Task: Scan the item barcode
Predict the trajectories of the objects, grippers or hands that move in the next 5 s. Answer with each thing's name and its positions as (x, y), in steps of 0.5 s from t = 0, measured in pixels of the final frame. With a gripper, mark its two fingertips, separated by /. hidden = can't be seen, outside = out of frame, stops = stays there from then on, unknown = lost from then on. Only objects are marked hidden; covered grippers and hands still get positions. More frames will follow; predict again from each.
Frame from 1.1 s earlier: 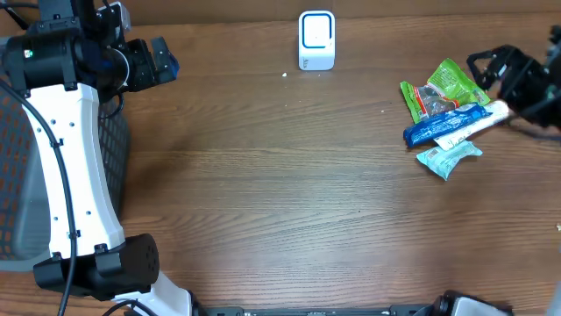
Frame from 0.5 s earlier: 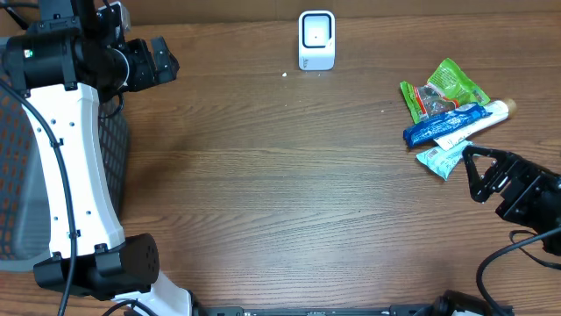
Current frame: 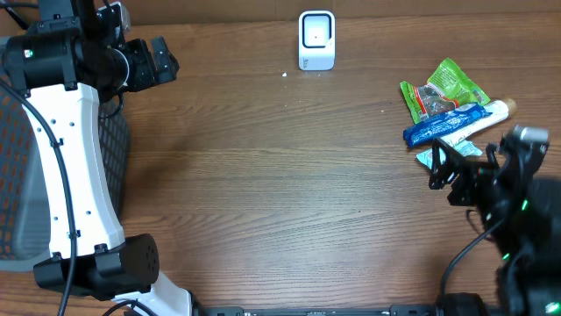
robot's left gripper: (127, 83)/(174, 66) (127, 83)/(174, 67) (127, 83)/(174, 67) (127, 83)/(174, 67) (125, 83)/(172, 67) (147, 105)/(192, 100) (155, 165)/(202, 164) (161, 182)/(209, 183) stops
robot's right gripper: (436, 141)/(486, 146) (423, 177)/(468, 178) stops

